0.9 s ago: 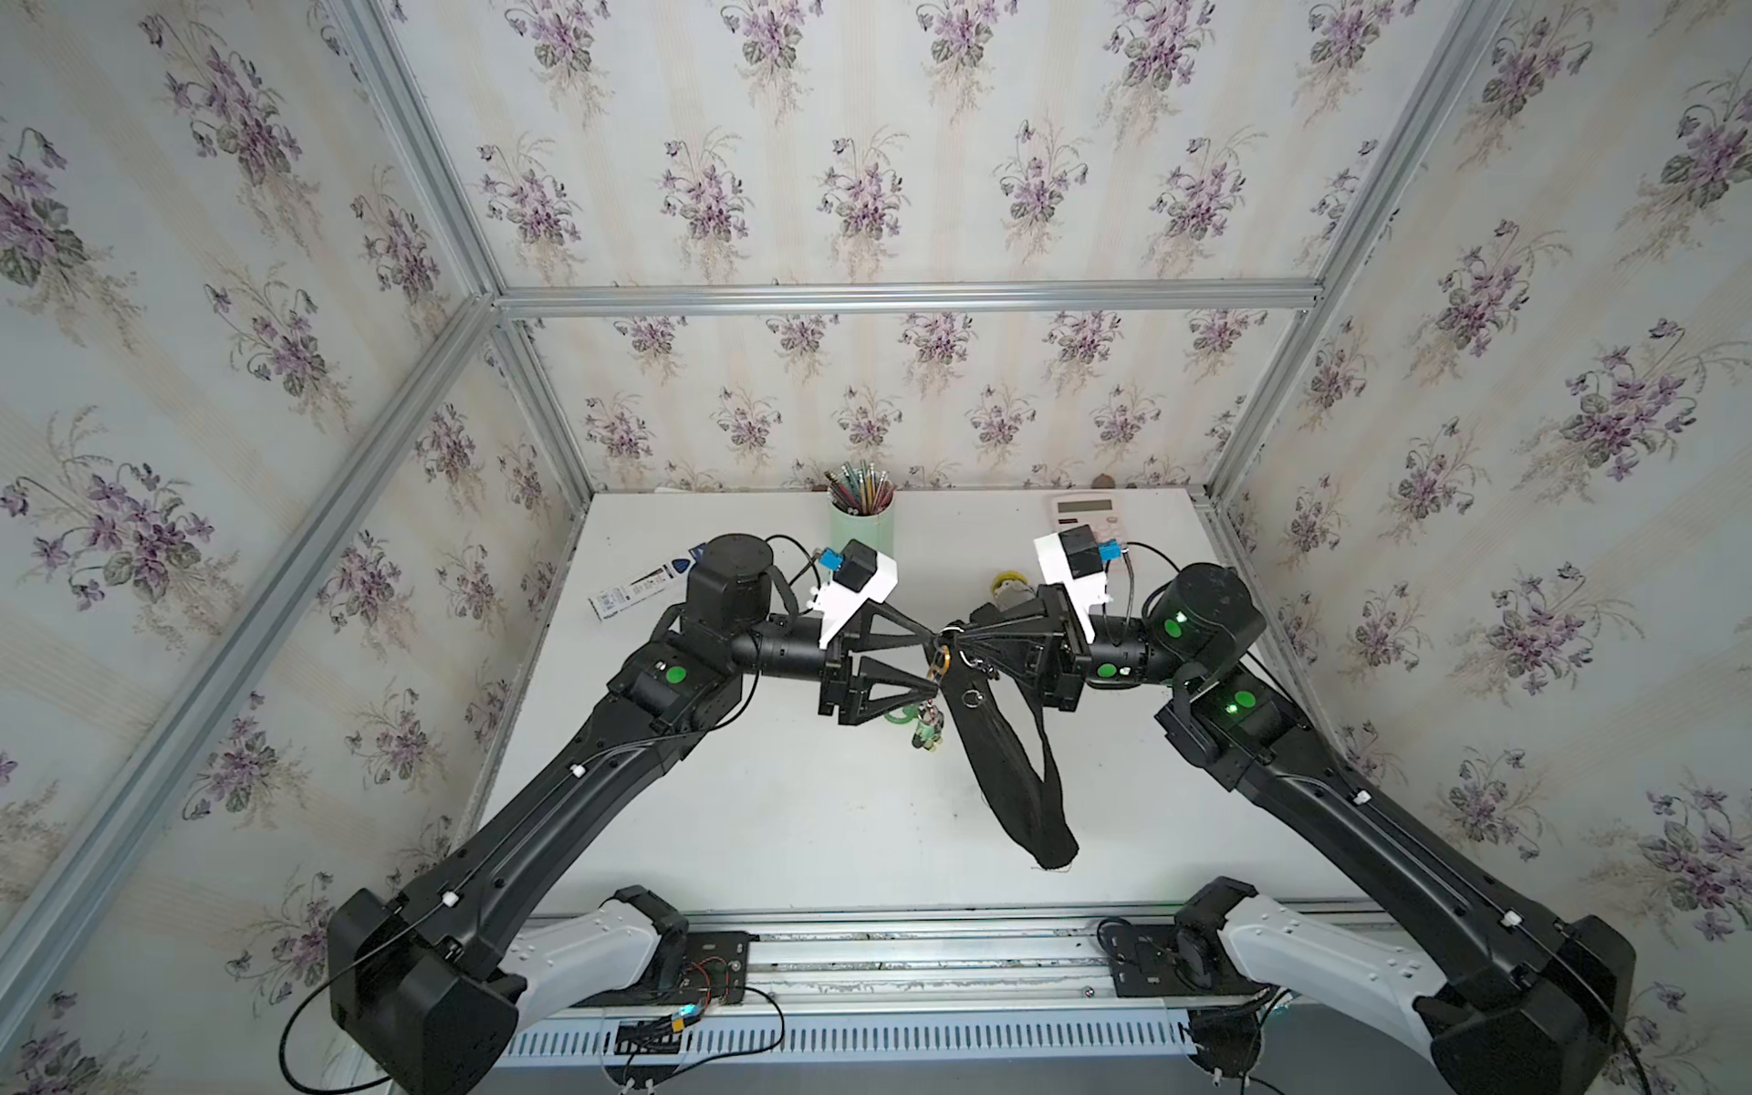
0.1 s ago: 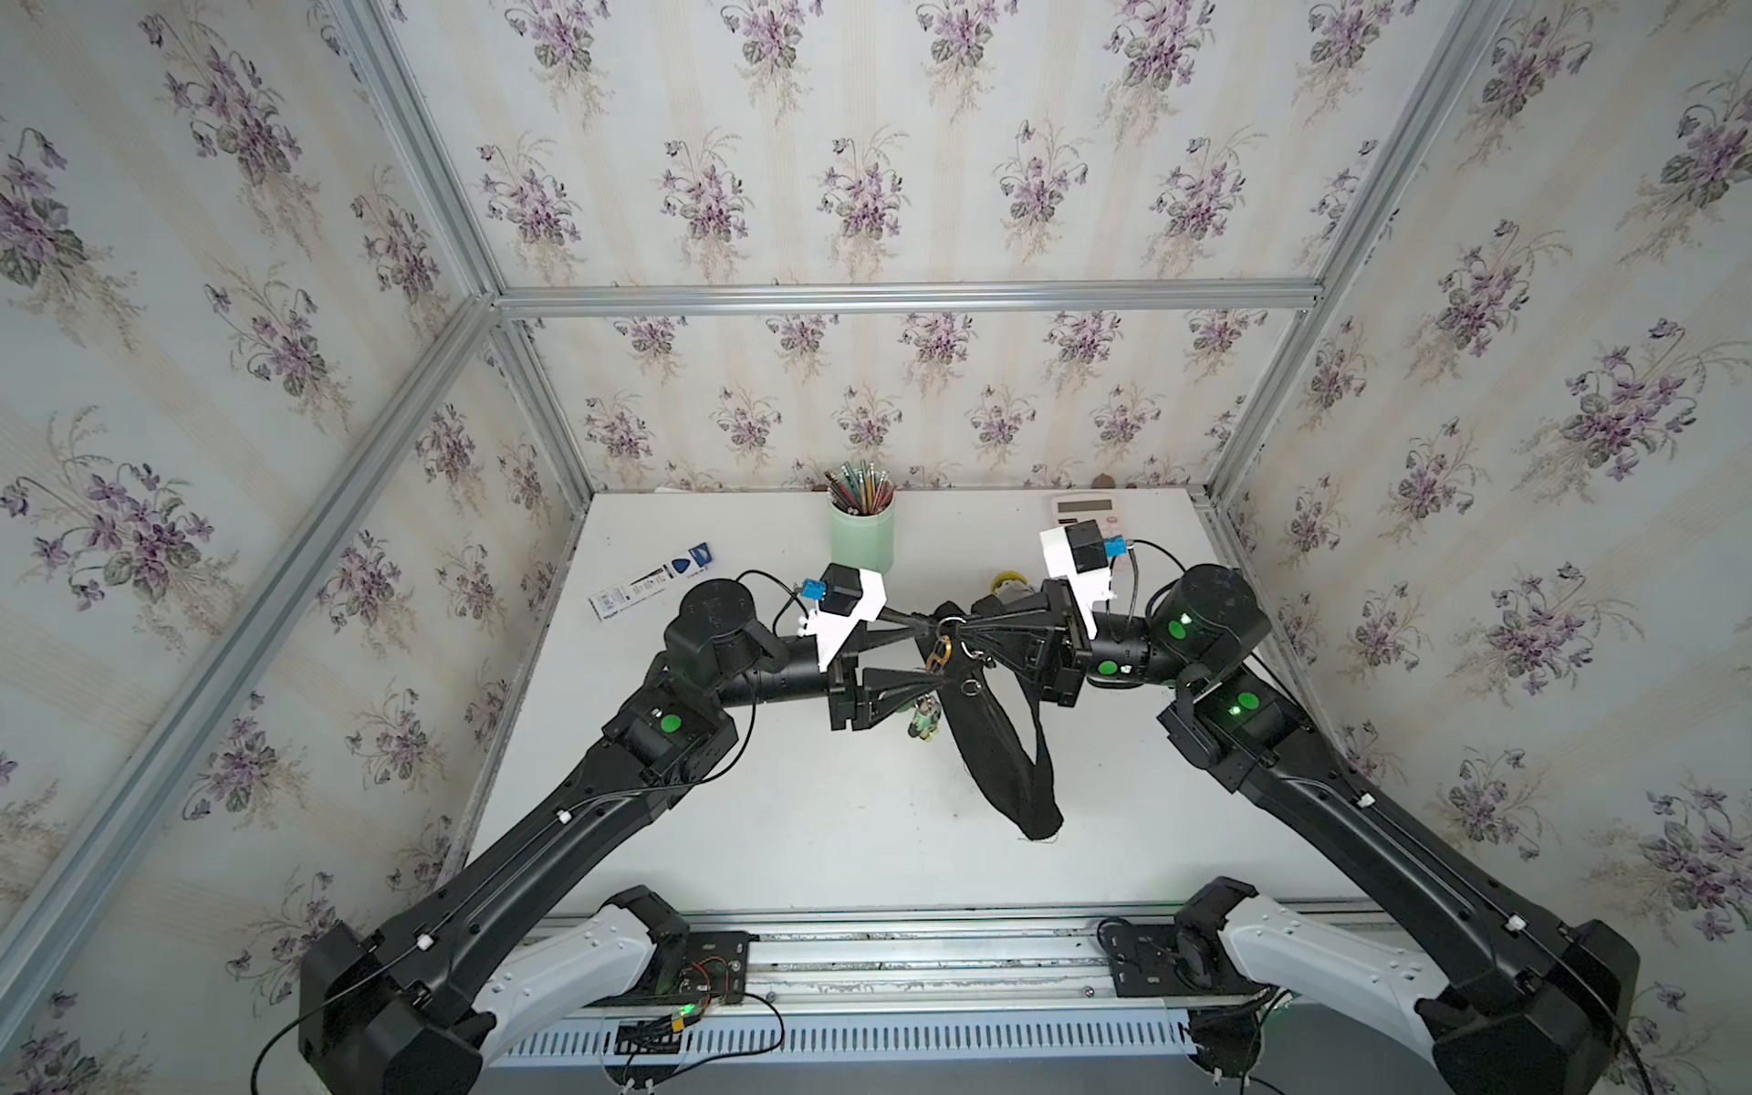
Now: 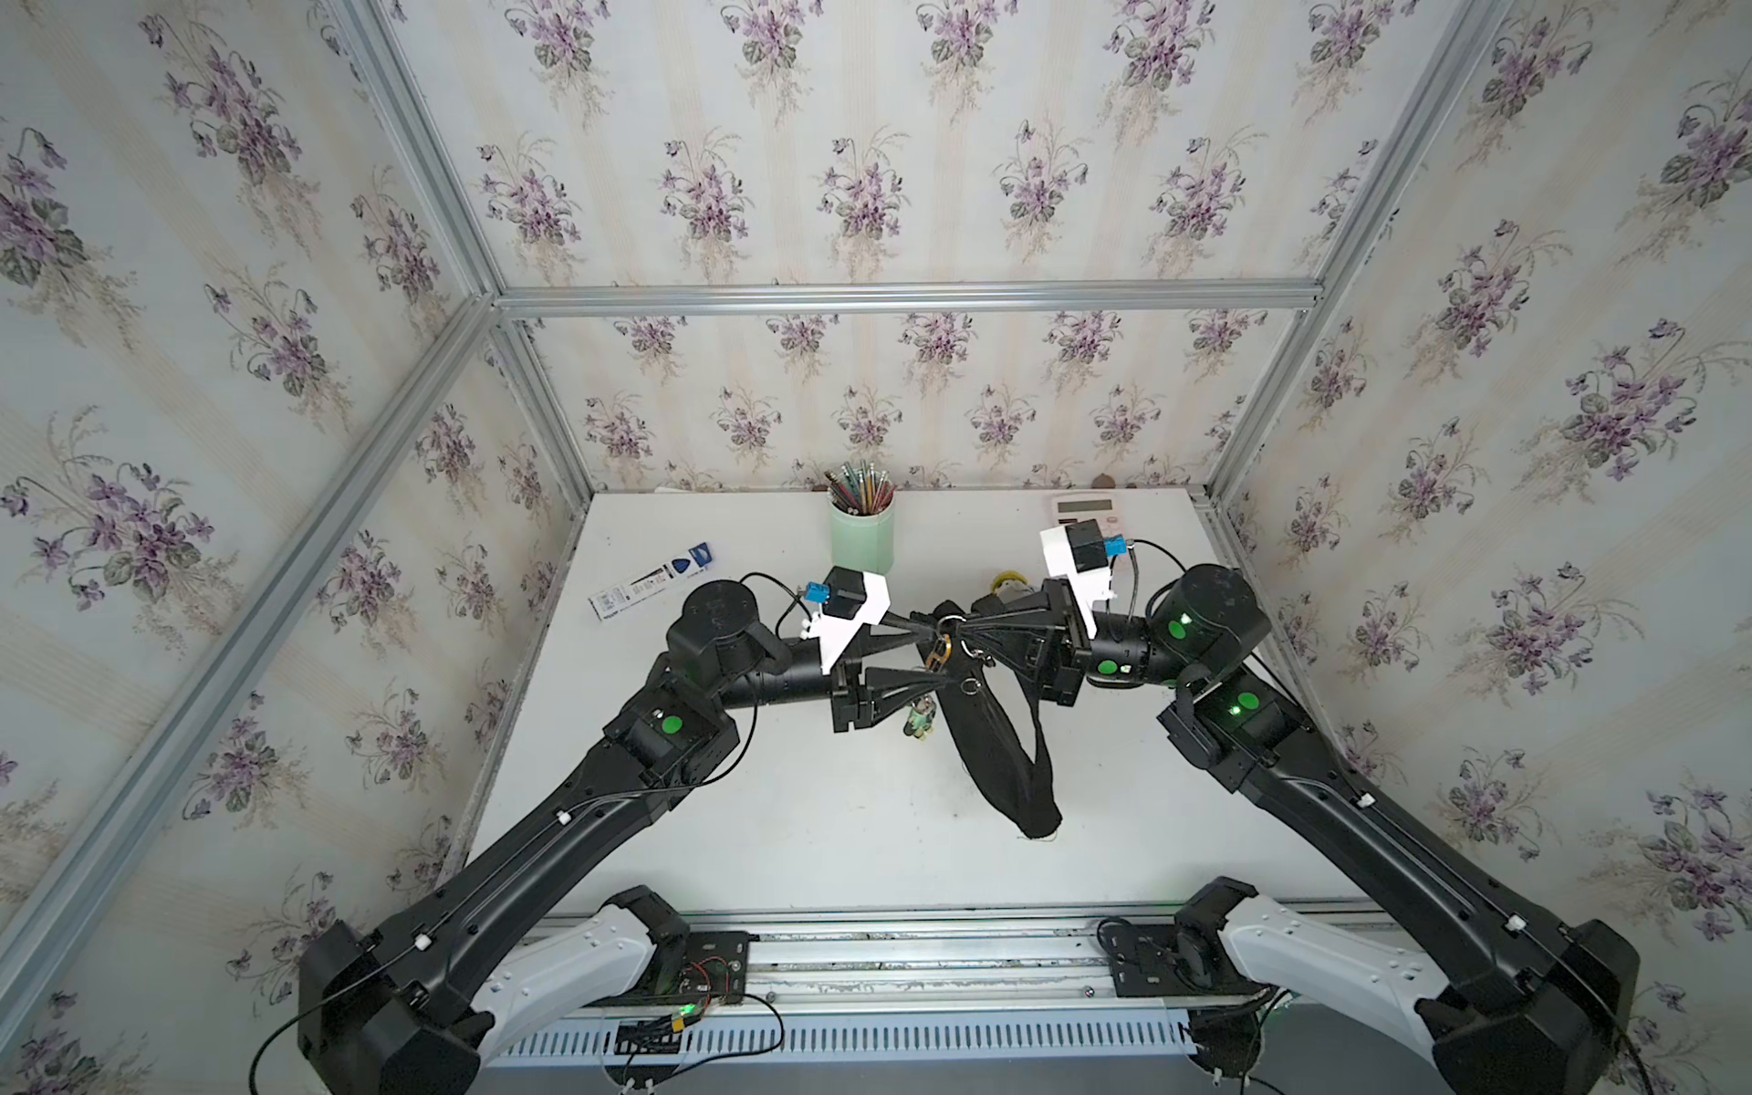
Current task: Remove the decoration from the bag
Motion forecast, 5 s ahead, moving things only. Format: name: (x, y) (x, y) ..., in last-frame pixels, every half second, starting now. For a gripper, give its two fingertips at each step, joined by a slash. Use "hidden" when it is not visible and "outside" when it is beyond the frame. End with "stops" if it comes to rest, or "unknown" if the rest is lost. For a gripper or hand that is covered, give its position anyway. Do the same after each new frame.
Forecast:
black shoulder bag: (1002, 734) (999, 731) (1003, 729) (1003, 726) (1000, 722) (1005, 712) (1014, 698) stops
green keychain charm: (923, 706) (928, 698) (926, 706) (926, 707) (927, 705) (911, 707) (882, 713) (875, 701) (862, 712) (839, 725) (824, 734)
robot's left gripper: (931, 632)/(942, 676) (937, 634)/(947, 669) (943, 648)/(945, 655) (943, 647)/(944, 652) (950, 645)/(951, 650) (923, 641)/(925, 645) (887, 668)/(889, 671) (889, 667)/(897, 672) (890, 663)/(904, 671) (889, 663)/(904, 672) (878, 633)/(899, 645)
robot's right gripper: (959, 628)/(959, 624) (959, 623)/(959, 619) (960, 623)/(960, 619) (964, 619)/(964, 615) (953, 617)/(954, 614) (963, 596)/(965, 594) (983, 591)/(986, 589) (984, 591)/(987, 589) (983, 594)/(986, 593) (990, 590)/(993, 588) (973, 591)/(975, 590)

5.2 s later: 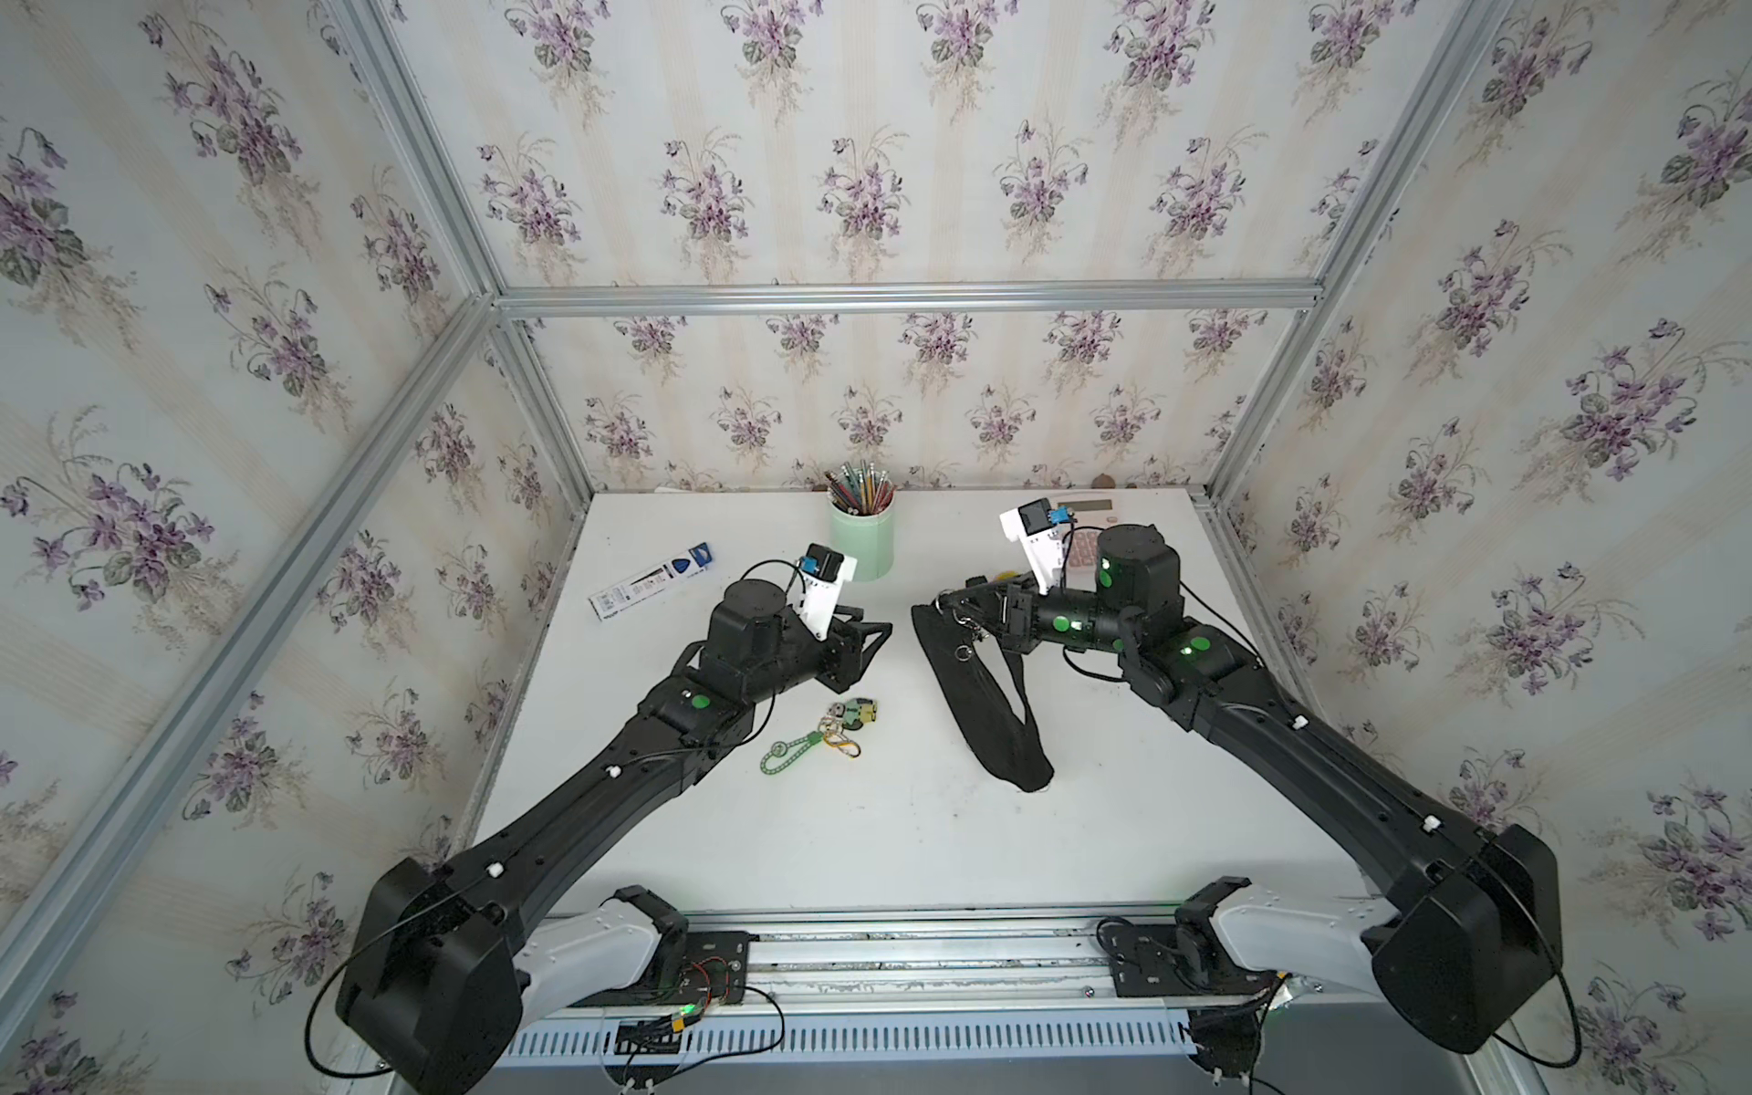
black shoulder bag: (985, 695) (999, 728) (1007, 745) (1021, 774) (1018, 772) (988, 758) (994, 742) stops
robot's left gripper: (864, 615)/(890, 629) (843, 614)/(872, 628) (841, 612)/(871, 626) (872, 594)/(910, 616) (884, 590)/(918, 623) (855, 580)/(899, 610) (729, 574)/(790, 585) (726, 585)/(787, 595) (664, 618)/(725, 618) (648, 633)/(709, 630) (653, 630)/(714, 626)
robot's right gripper: (952, 599)/(954, 598) (989, 614)/(991, 614) (1022, 631)/(1026, 632) (1045, 668)/(1048, 669) (1037, 672)/(1040, 673) (997, 634)/(1014, 639) (1053, 578)/(1096, 589) (1040, 601)/(1084, 611) (1088, 612)/(1151, 625) (1133, 623)/(1200, 640) (1124, 623)/(1191, 635)

